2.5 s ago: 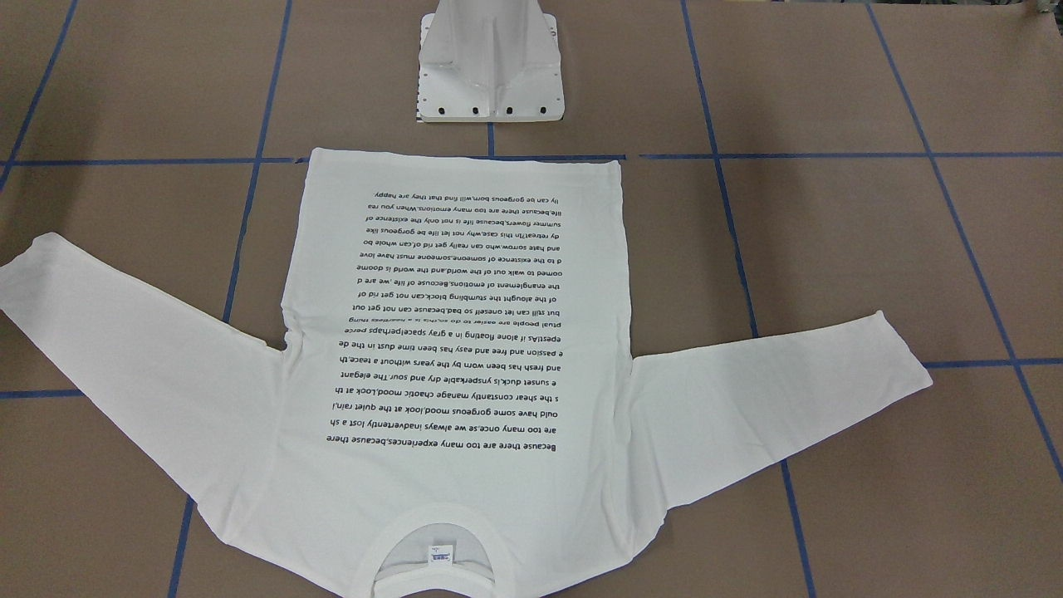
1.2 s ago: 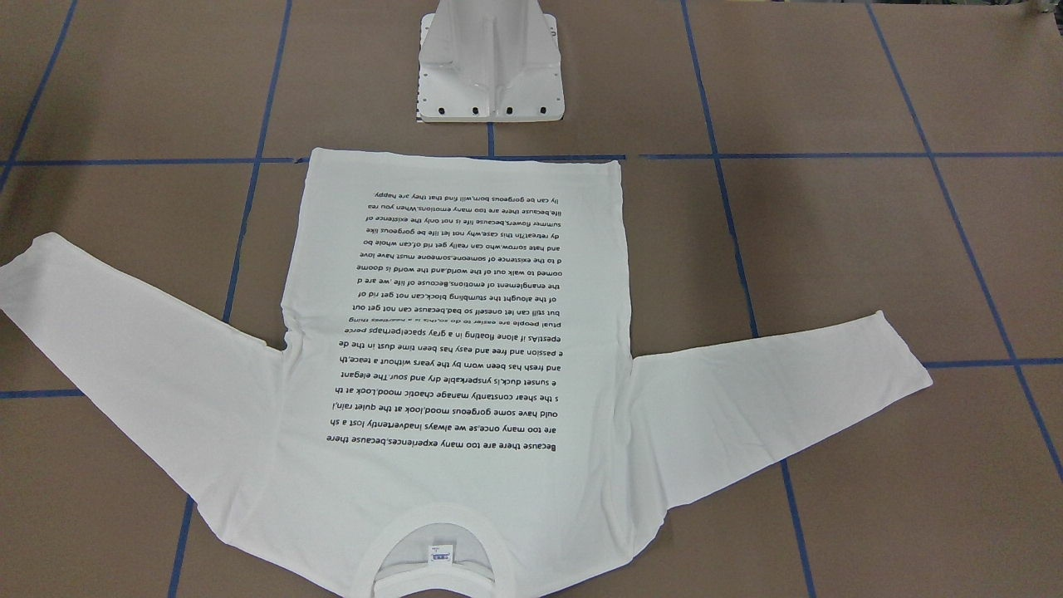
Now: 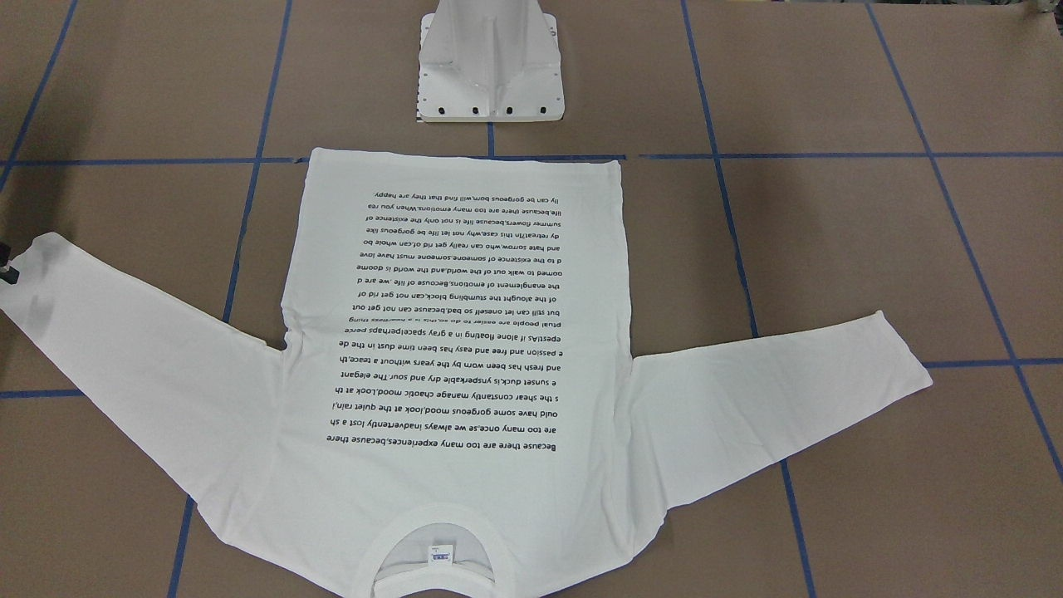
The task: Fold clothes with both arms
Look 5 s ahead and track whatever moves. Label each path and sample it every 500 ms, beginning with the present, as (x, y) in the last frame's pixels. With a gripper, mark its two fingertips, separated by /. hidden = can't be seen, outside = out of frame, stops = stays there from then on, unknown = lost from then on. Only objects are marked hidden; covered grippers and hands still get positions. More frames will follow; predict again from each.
white long-sleeved shirt with black text: (457, 382) (457, 382) (457, 382) (457, 382) (458, 382) (458, 382) (466, 383) (481, 386) (496, 388) stops
robot's right gripper: (18, 280)/outside (17, 276)/outside (16, 277)/outside (12, 280)/outside (1, 282)/outside (4, 260)/(2, 260) (46, 263)/(45, 263) (147, 303)/(146, 303) (356, 302)/(355, 302) (520, 318)/(518, 318) (574, 353)/(573, 353)

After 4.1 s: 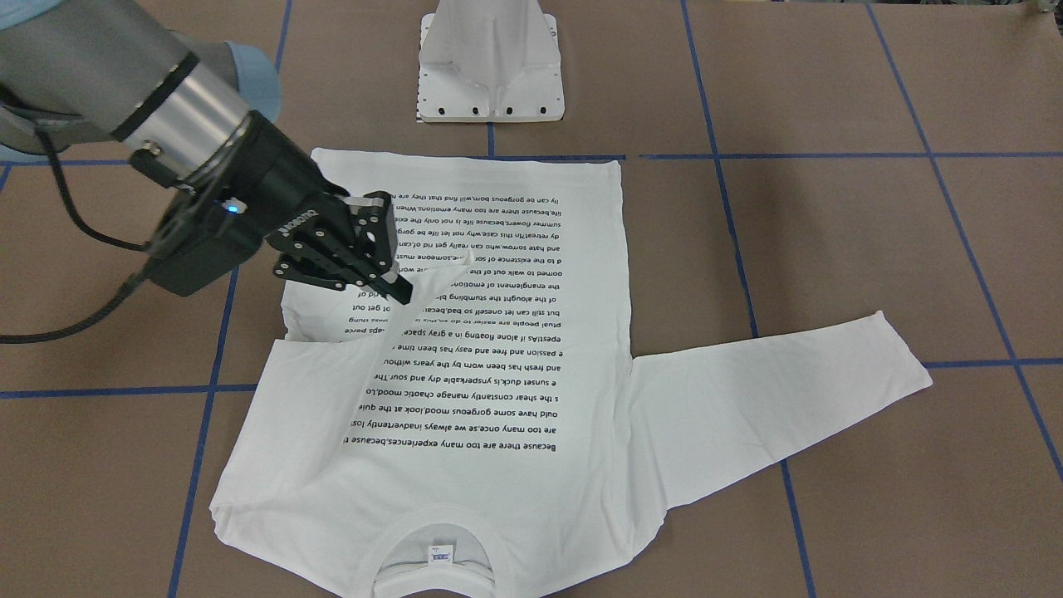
robot's left gripper: outside outside outside outside outside outside (975, 331)/(924, 332) (927, 335)/(879, 342) (936, 343)/(889, 350) (938, 352)/(895, 358) (932, 355)/(898, 360)
robot's right gripper: (399, 299)/(398, 299) (529, 323)/(527, 323) (584, 358)/(583, 358) (612, 380)/(611, 381) (647, 384)/(602, 393) (643, 371)/(572, 381) (501, 365)/(428, 367) (318, 351)/(241, 356) (259, 340)/(182, 348) stops

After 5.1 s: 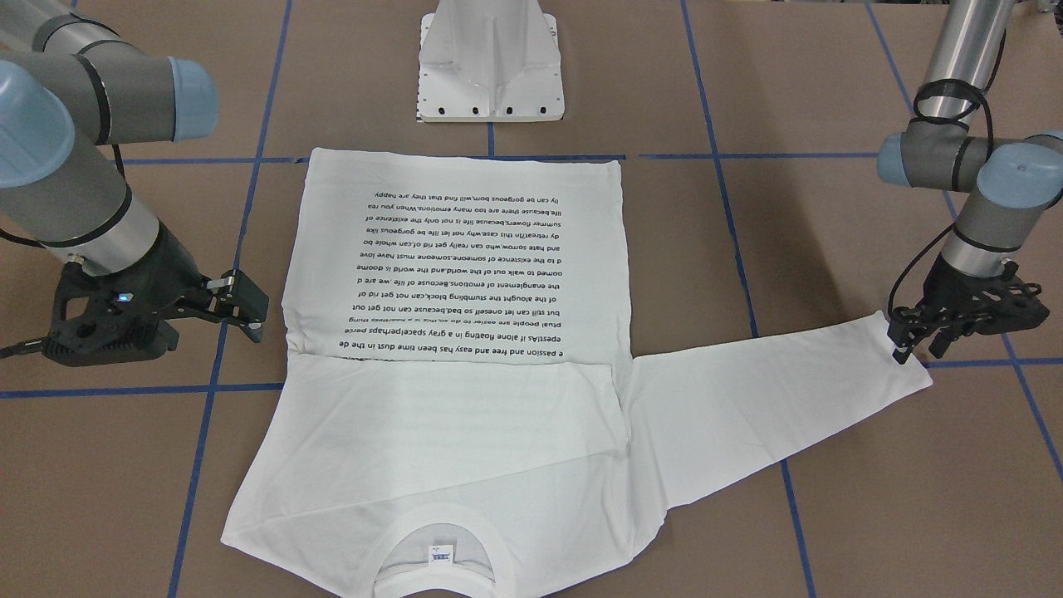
white long-sleeved shirt with black text: (498, 389) (498, 389) (498, 389) (498, 389) (497, 390) (495, 390) (484, 390) (470, 389) (455, 387) stops
robot's left gripper: (932, 355)/(897, 360) (930, 355)/(895, 360) (924, 354)/(890, 359) (917, 355)/(889, 358) (903, 357)/(899, 358) (885, 345)/(884, 345) (800, 331)/(799, 332) (683, 362)/(682, 363) (466, 372)/(465, 372) (373, 349)/(371, 349) (363, 347)/(362, 347)
robot's right gripper: (257, 336)/(180, 344) (257, 336)/(180, 344) (257, 336)/(180, 343) (257, 335)/(180, 342) (257, 335)/(180, 342) (255, 334)/(177, 341) (224, 317)/(149, 323) (175, 298)/(101, 302) (147, 287)/(73, 290) stops

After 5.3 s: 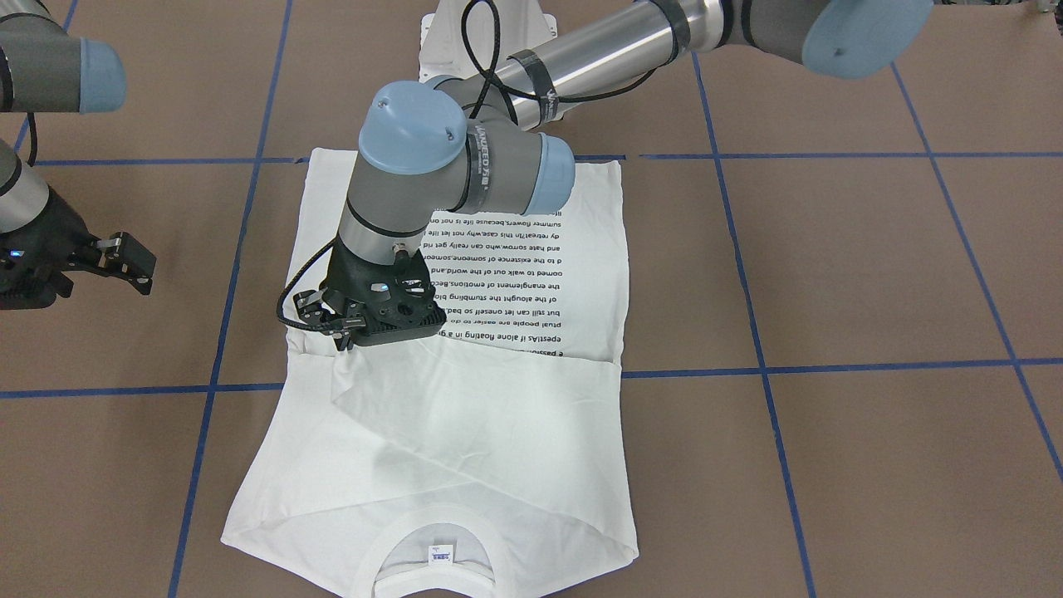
robot's left gripper: (346, 344)/(345, 344) (342, 347)/(306, 350) (368, 357)/(297, 358) (475, 349)/(409, 347) (611, 293)/(549, 283) (642, 264)/(580, 251) stops
robot's right gripper: (146, 289)/(73, 292) (148, 290)/(74, 293) (154, 288)/(80, 291) (210, 253)/(140, 254) (315, 219)/(255, 216) (357, 188)/(304, 183) (354, 173)/(304, 167) (350, 165)/(300, 158) (347, 163)/(300, 156) stops

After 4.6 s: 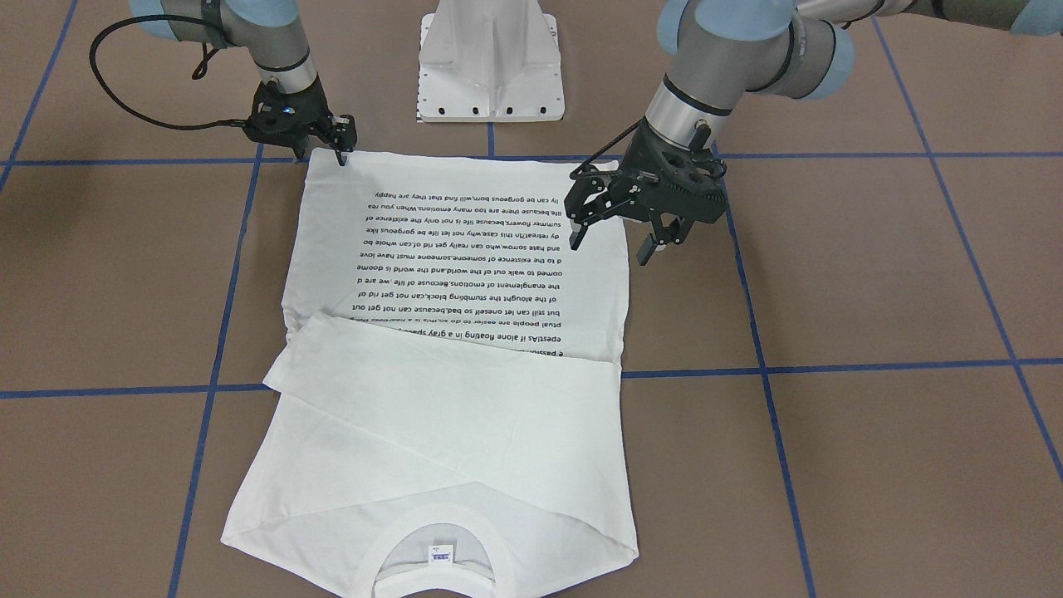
robot's left gripper: (637, 263)/(575, 248) (638, 263)/(576, 249) (638, 263)/(577, 249) (639, 264)/(577, 250) (642, 261)/(581, 248) (647, 217)/(592, 211) (632, 191)/(583, 193) (635, 183)/(593, 187) (629, 176)/(592, 180) stops
robot's right gripper: (343, 164)/(302, 158) (339, 165)/(302, 159) (335, 164)/(306, 159) (323, 162)/(321, 162) (332, 159)/(330, 158) (350, 155)/(348, 154) (361, 155)/(359, 155) stops

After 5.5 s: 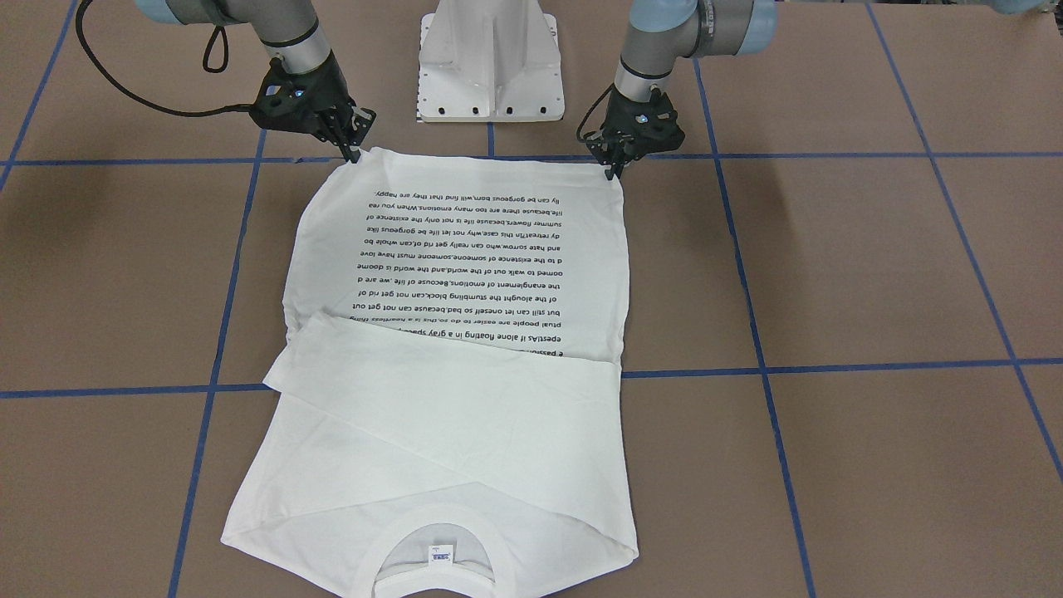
white long-sleeved shirt with black text: (448, 385) (451, 378) (455, 363) (475, 274) (480, 256) (481, 266) (482, 276) (484, 296) (486, 317) (487, 328) (487, 331)
robot's left gripper: (615, 178)/(607, 179) (606, 170)/(605, 170) (591, 122)/(590, 122) (587, 37)/(585, 37) (594, 9)/(592, 9) (619, 65)/(618, 64) (664, 128)/(662, 128) (673, 195)/(671, 195) (685, 250)/(684, 251) (687, 302)/(685, 302) (680, 349)/(678, 349)
robot's right gripper: (355, 162)/(353, 162) (353, 162)/(351, 162) (361, 121)/(359, 121) (359, 45)/(357, 46) (334, 8)/(332, 8) (320, 59)/(318, 60) (283, 130)/(281, 130) (294, 216)/(292, 216) (279, 265)/(277, 265) (300, 324)/(298, 324) (297, 359)/(295, 359)

